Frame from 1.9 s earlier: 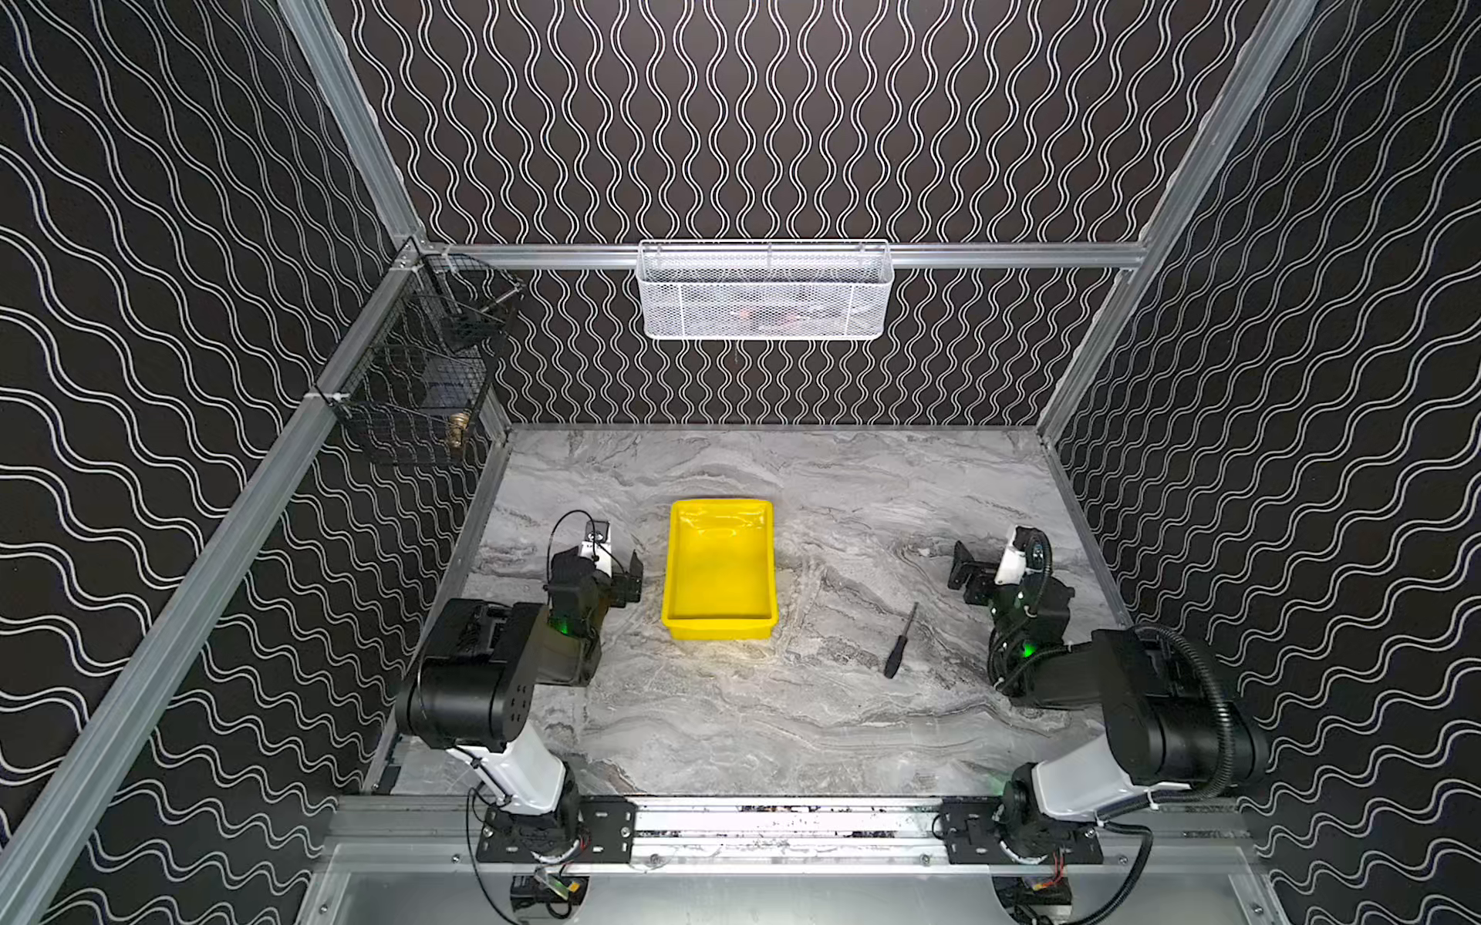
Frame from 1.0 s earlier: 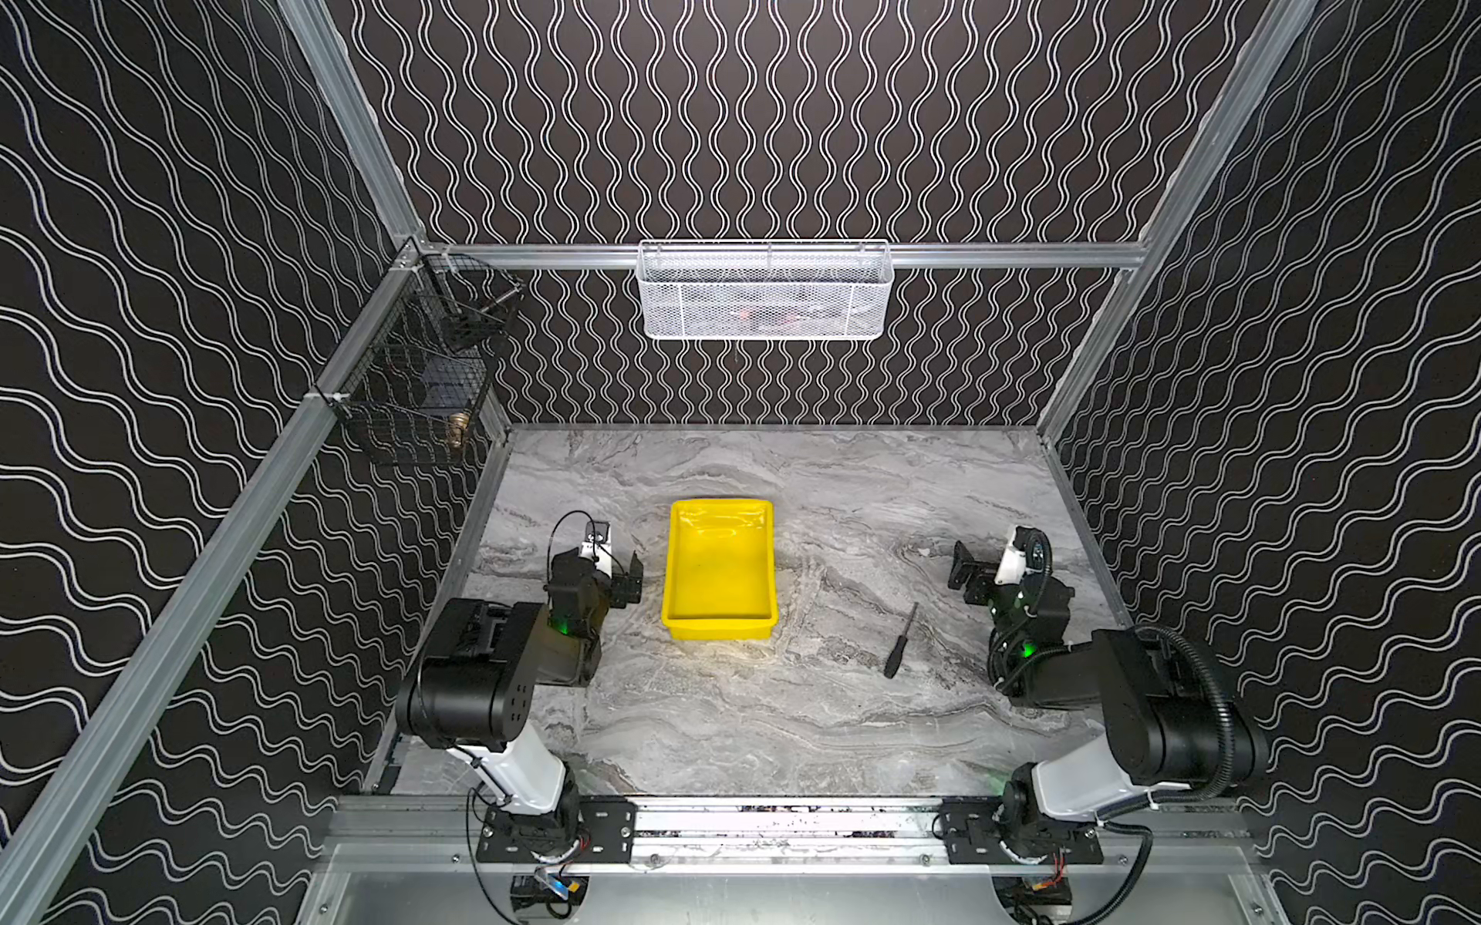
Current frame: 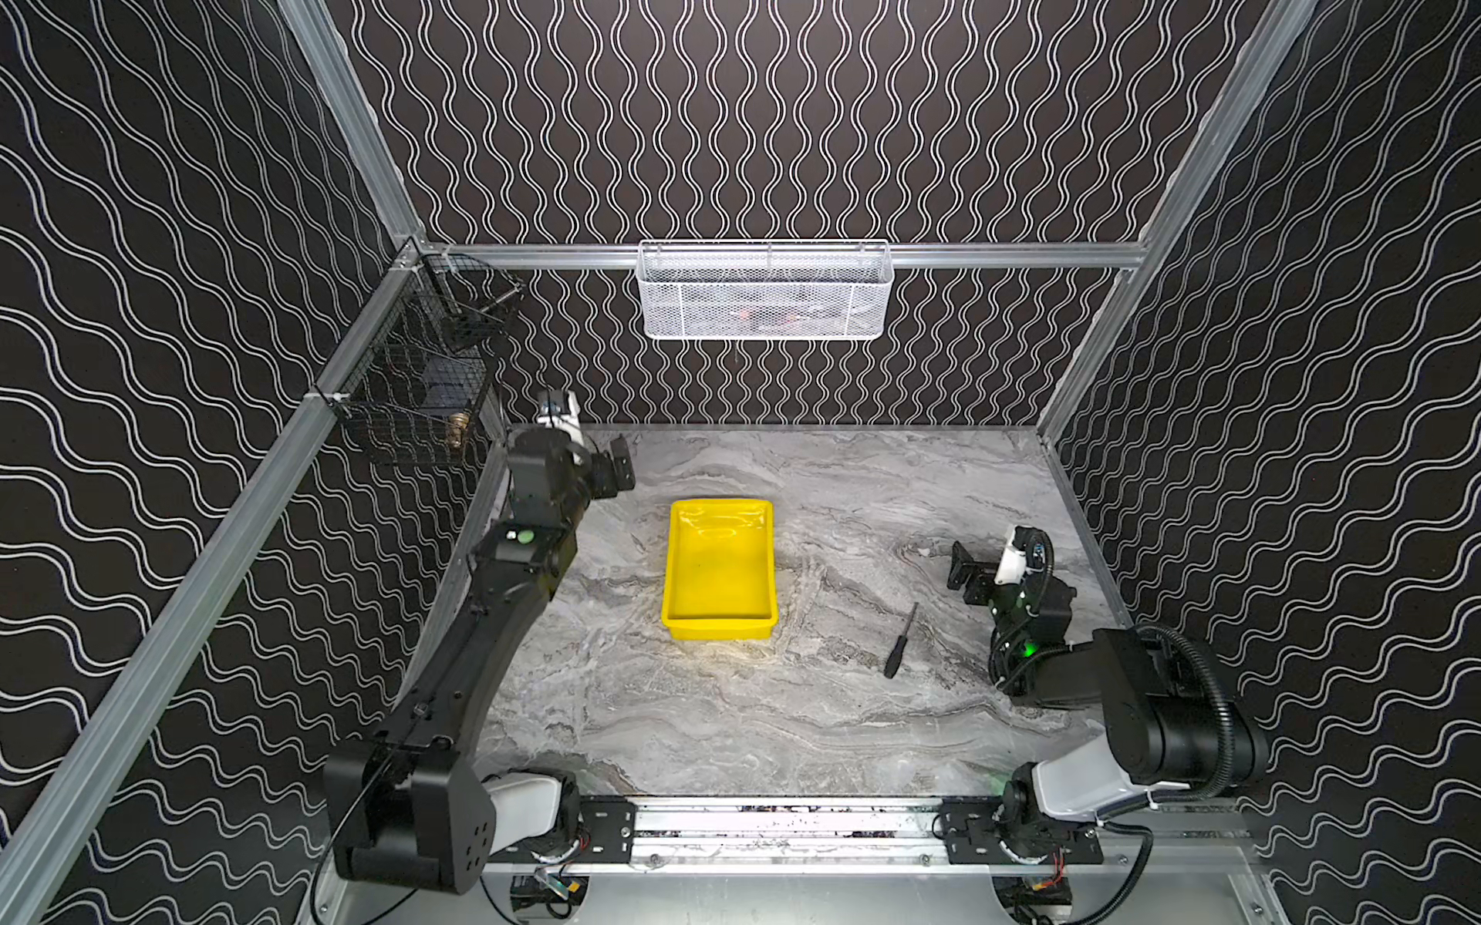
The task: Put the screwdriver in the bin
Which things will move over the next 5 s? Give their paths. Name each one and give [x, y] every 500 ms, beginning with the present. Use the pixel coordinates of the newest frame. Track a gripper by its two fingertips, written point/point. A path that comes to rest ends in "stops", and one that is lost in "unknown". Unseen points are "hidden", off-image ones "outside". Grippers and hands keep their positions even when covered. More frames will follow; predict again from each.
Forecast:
black-handled screwdriver: [900, 643] [900, 643] [900, 643] [900, 643] [900, 643] [900, 643] [896, 643] [893, 642] [889, 635] [882, 604] [869, 565]
left gripper: [625, 444]/[618, 435] [641, 471]/[634, 462] [640, 479]/[633, 470] [634, 481]/[627, 472] stops
right gripper: [953, 553]/[960, 541] [973, 502]/[983, 490] [918, 530]/[931, 513] [882, 579]/[894, 556] [889, 621]/[903, 603] [891, 636]/[907, 627] [889, 636]/[903, 634] [886, 636]/[899, 636] [883, 630]/[894, 630] [877, 600]/[888, 600] [862, 561]/[874, 561]

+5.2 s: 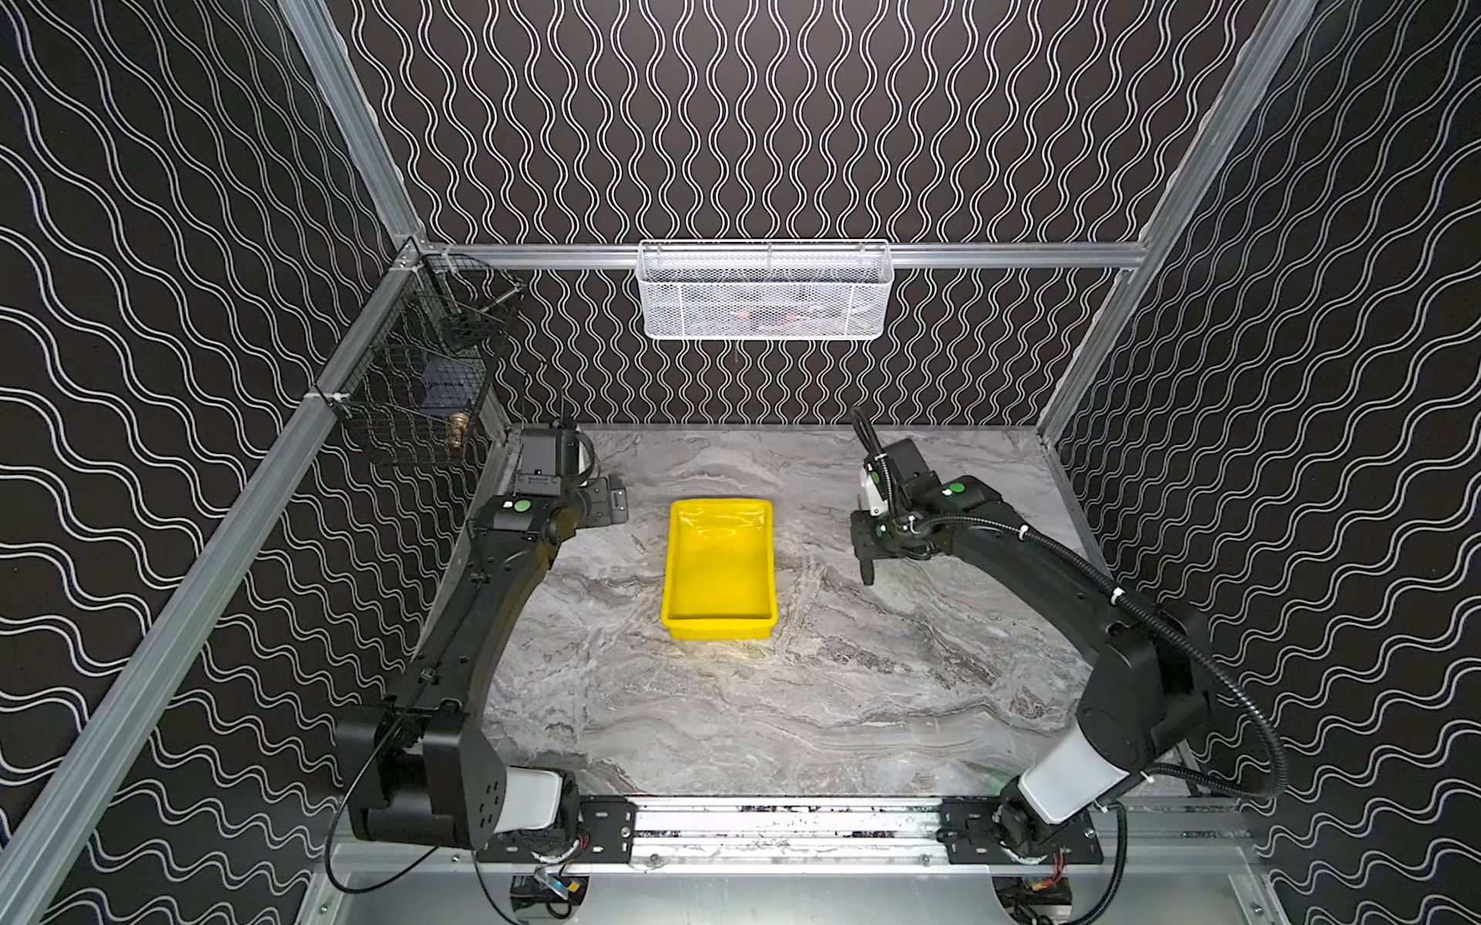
black-handled screwdriver: [863, 550] [794, 534] [745, 541] [732, 557] [727, 567] stops
right gripper: [856, 546]/[868, 546] [787, 530]/[798, 530] [738, 536]/[750, 536] [725, 552]/[736, 552] [720, 562]/[732, 562] [716, 562]/[731, 561] [724, 531]/[739, 523] [758, 488]/[769, 472] [855, 491]/[866, 475] [936, 493]/[948, 477] [954, 495]/[968, 482]

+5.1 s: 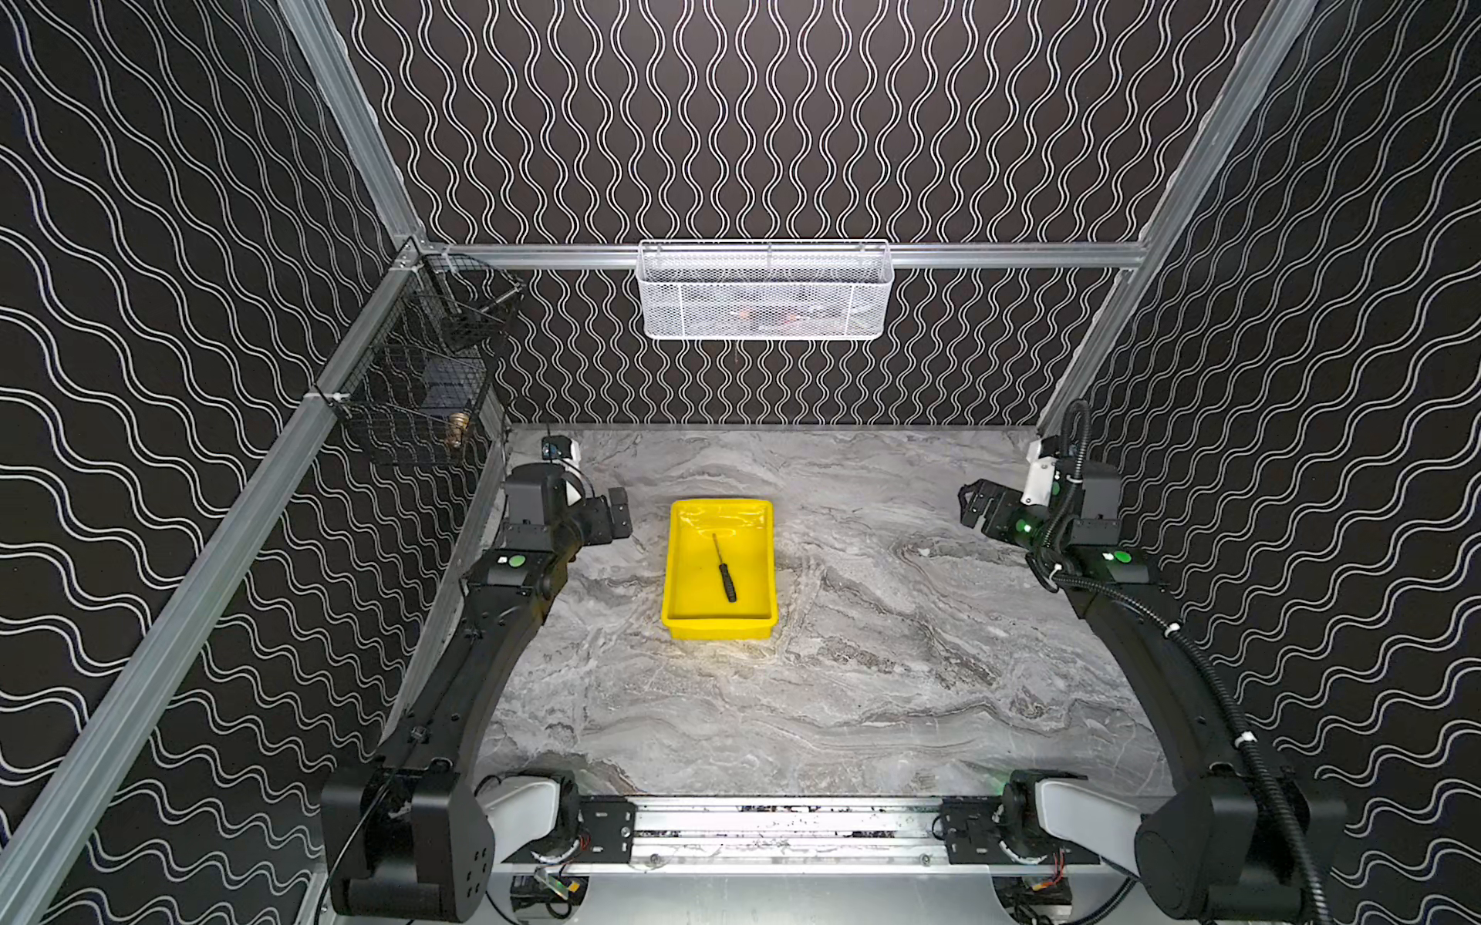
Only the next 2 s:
left gripper: [625, 497]/[618, 488] [632, 527]/[627, 516] [625, 551]/[621, 537] [628, 567]/[624, 555] [637, 563]/[633, 551]
right gripper: [958, 495]/[972, 483] [958, 518]/[970, 509] [963, 540]/[970, 529] [953, 553]/[957, 541] [947, 564]/[953, 553]

